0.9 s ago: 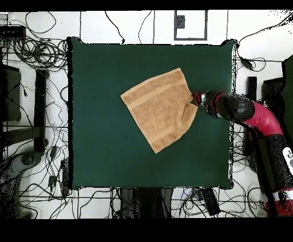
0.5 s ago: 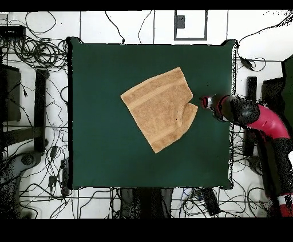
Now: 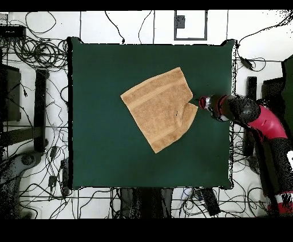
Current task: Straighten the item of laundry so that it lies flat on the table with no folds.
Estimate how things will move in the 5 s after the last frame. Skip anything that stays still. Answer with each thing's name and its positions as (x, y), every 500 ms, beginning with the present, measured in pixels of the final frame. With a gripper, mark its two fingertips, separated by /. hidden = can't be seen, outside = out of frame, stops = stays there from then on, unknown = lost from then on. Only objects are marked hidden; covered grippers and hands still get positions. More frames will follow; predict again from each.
tan towel: (161, 107) (161, 107) (161, 107) (161, 107) (161, 107) (162, 107) (166, 107) (168, 107) stops
gripper: (199, 100)/(207, 100) (190, 107)/(197, 108) (191, 106)/(197, 107) (191, 106)/(196, 107) (194, 107)/(194, 107) (197, 109)/(197, 109) (213, 113)/(213, 113) (214, 117)/(214, 117) (210, 116)/(218, 117) (211, 115)/(218, 117) (227, 120)/(236, 121)

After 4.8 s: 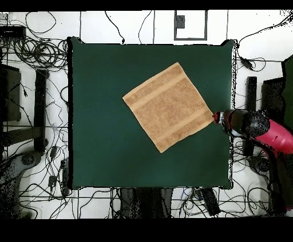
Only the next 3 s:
gripper: (223, 119)/(232, 120) (242, 124)/(253, 125) (242, 126)/(252, 128) (230, 128)/(240, 131) (237, 134)/(247, 137) (231, 129)/(241, 132) (228, 130)/(238, 132)

